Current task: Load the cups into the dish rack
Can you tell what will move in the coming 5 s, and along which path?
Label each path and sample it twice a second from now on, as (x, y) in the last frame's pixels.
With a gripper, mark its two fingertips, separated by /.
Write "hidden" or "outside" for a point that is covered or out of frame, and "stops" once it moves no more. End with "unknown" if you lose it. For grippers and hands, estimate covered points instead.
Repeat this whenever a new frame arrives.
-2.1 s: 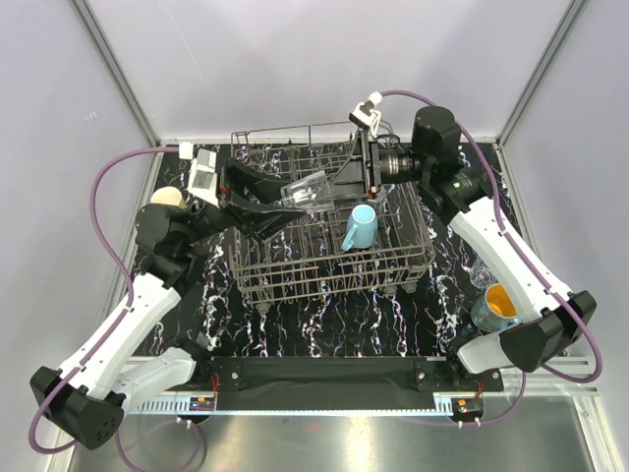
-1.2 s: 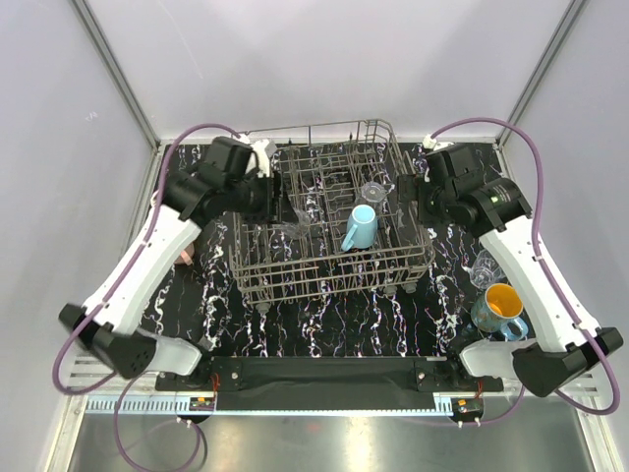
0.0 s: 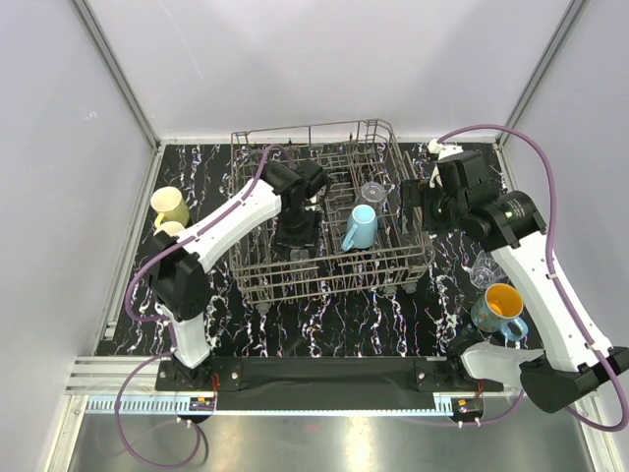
small clear glass: (299, 258) (294, 272) (290, 282) stops
large clear glass: (488, 268) (488, 268) (488, 268) (488, 268) (488, 268) (488, 268) (488, 268) (488, 268) (489, 267) (490, 252) (472, 195)
robot's left gripper: (292, 261)/(311, 262) (287, 277)/(306, 278) (282, 282)/(301, 284) (271, 281)/(302, 284) (270, 250)/(303, 254) (241, 217)/(276, 218) (248, 237)/(279, 242) (240, 250)/(269, 256) (240, 251)/(270, 258) (238, 253)/(268, 260) (256, 242)/(285, 249)
robot's right gripper: (401, 223)/(439, 220) (401, 223)/(440, 220) (401, 223)/(439, 219) (399, 223)/(437, 220) (396, 223)/(434, 220) (421, 188)/(461, 193) (502, 197)/(527, 212) (489, 237)/(508, 254) (482, 249)/(486, 253) (486, 249)/(486, 249) (477, 174)/(477, 174)

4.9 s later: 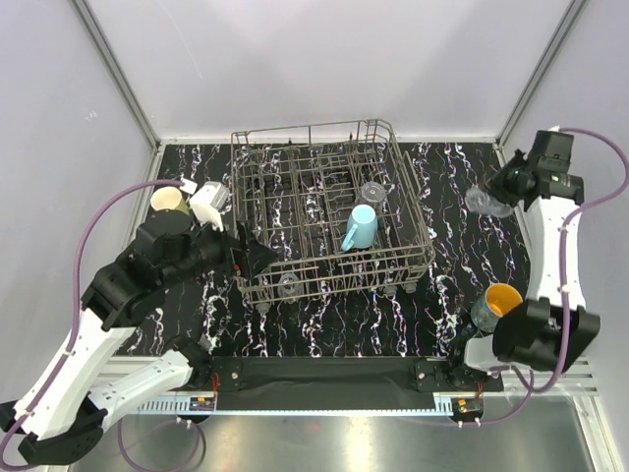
large clear glass: (488, 202) (406, 168) (362, 160) (348, 173) (344, 177) (341, 180) (330, 187) (324, 209) (335, 236) (333, 244) (330, 254)
robot's left gripper: (249, 246)/(278, 254) (285, 207)/(307, 216) (296, 174)/(316, 185) (317, 170)/(332, 181) (330, 177)/(339, 186) (333, 182)/(341, 188) (311, 184)/(331, 181) (305, 213)/(331, 206) (319, 234)/(347, 228) (319, 242)/(346, 238) (317, 256)/(343, 254)
robot's right gripper: (483, 188)/(483, 188) (430, 134)/(430, 134) (369, 157)/(369, 157) (358, 173)/(358, 173) (356, 176)/(356, 176) (352, 178)/(352, 178) (358, 168)/(380, 172) (410, 197)/(448, 200) (416, 209)/(456, 210) (415, 214)/(454, 215) (415, 215)/(454, 216)

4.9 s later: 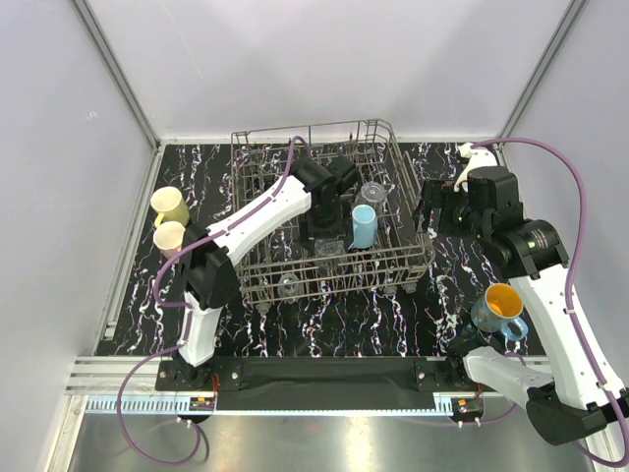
large clear glass: (330, 253) (328, 260) (325, 266) (327, 270) stops
robot's left gripper: (317, 254)/(344, 251) (317, 261)/(344, 258) (312, 267)/(340, 264) (319, 267)/(346, 265) (316, 276)/(343, 274) (310, 277)/(345, 274) (298, 255)/(335, 250) (223, 226)/(258, 218) (169, 235)/(196, 219) (171, 231)/(191, 218) (182, 241)/(195, 232)
robot's right gripper: (415, 215)/(454, 216) (416, 218)/(455, 218) (418, 218)/(456, 219) (418, 221)/(457, 222) (419, 223)/(458, 223) (418, 223)/(457, 224) (413, 223)/(450, 223) (398, 219)/(433, 218) (382, 217)/(414, 215) stops

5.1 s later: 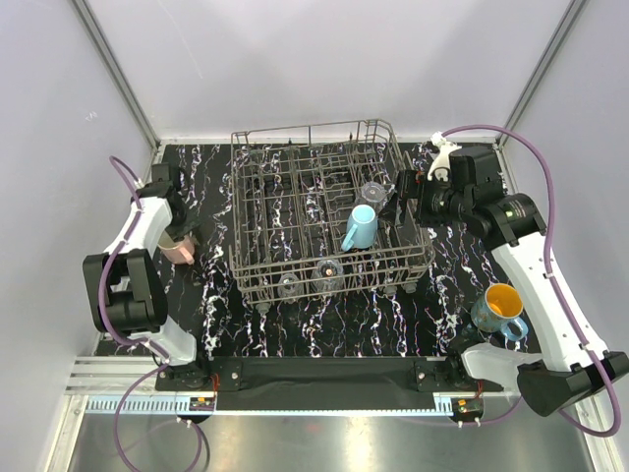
pink mug: (176, 246) (180, 257) (218, 200) (250, 180) (269, 175) (280, 173) (283, 175) (285, 148) (280, 143) (285, 157) (289, 163)
robot's left gripper: (185, 238)/(193, 233) (189, 245)/(190, 244) (204, 190)/(205, 189) (255, 172)/(255, 172) (277, 171)/(277, 171) (273, 164)/(274, 164) (262, 179)/(277, 169) (196, 200)/(224, 187) (189, 228)/(218, 215) (188, 231)/(217, 220) (191, 235)/(220, 224)
robot's right gripper: (381, 215)/(413, 215) (382, 220)/(414, 220) (355, 214)/(377, 217) (289, 225)/(303, 228) (276, 199)/(283, 205) (274, 191)/(275, 193) (277, 196)/(279, 198) (292, 170)/(296, 170) (294, 156)/(298, 153) (302, 169)/(305, 167) (306, 171)/(309, 168)

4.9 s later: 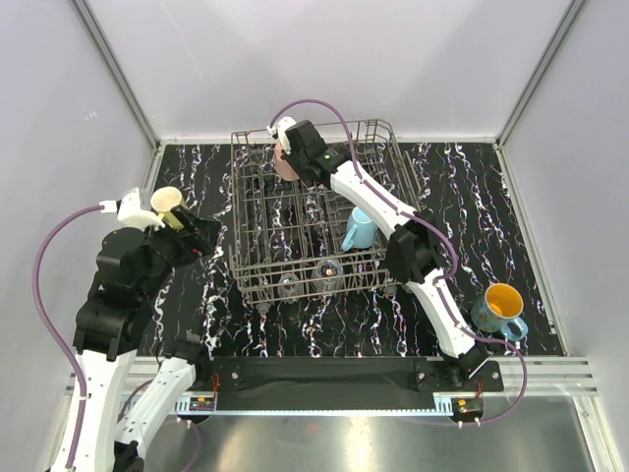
pink mug: (288, 162) (292, 167) (294, 170) (292, 175) (302, 174) stops
yellow mug: (170, 206) (170, 206) (170, 206) (170, 206) (170, 206) hidden (171, 211) (171, 211) (171, 211) (172, 215) (181, 213)
robot's left gripper: (190, 233)/(219, 223) (186, 237)/(216, 227) (182, 239)/(212, 228) (177, 247)/(208, 235) (174, 247)/(205, 233) (180, 228)/(211, 212) (170, 208)/(197, 191) (163, 204)/(187, 192) (169, 200)/(187, 191) (180, 206)/(187, 202) (186, 204)/(188, 203)
robot's right gripper: (306, 170)/(309, 167) (311, 176)/(314, 173) (311, 179)/(316, 175) (303, 180)/(323, 164) (306, 155)/(337, 139) (328, 192)/(361, 181) (346, 227)/(376, 217) (350, 253)/(378, 242) (348, 254)/(376, 244) (345, 253)/(373, 244) (342, 251)/(370, 244)

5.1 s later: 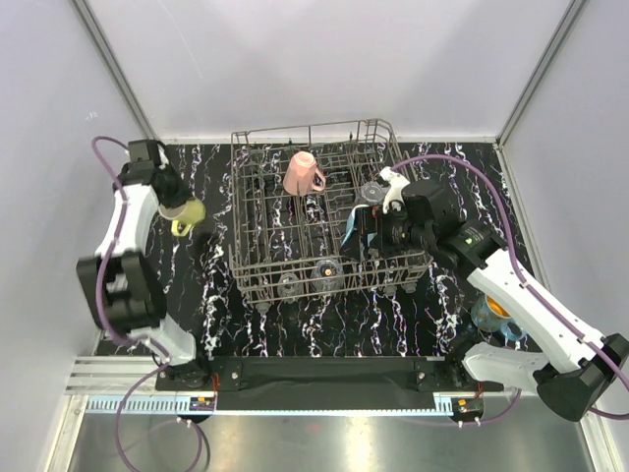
yellow mug: (184, 212) (236, 170) (276, 171) (298, 180) (304, 180) (303, 183) (301, 164) (297, 181) (301, 188) (304, 193) (304, 200)
robot's left gripper: (190, 198)/(192, 197) (210, 150)/(211, 150) (265, 166)/(264, 165) (281, 172)/(280, 171) (289, 171)/(287, 170) (276, 180)/(276, 163) (205, 193)/(232, 179) (194, 218)/(224, 204) stops
robot's right gripper: (342, 251)/(370, 244) (319, 244)/(338, 234) (310, 234)/(321, 220) (300, 217)/(307, 209) (296, 208)/(297, 207) (301, 211)/(303, 210) (309, 188)/(313, 185) (311, 201)/(314, 198) (318, 204)/(322, 201) (319, 212)/(322, 209) (314, 216)/(323, 211)

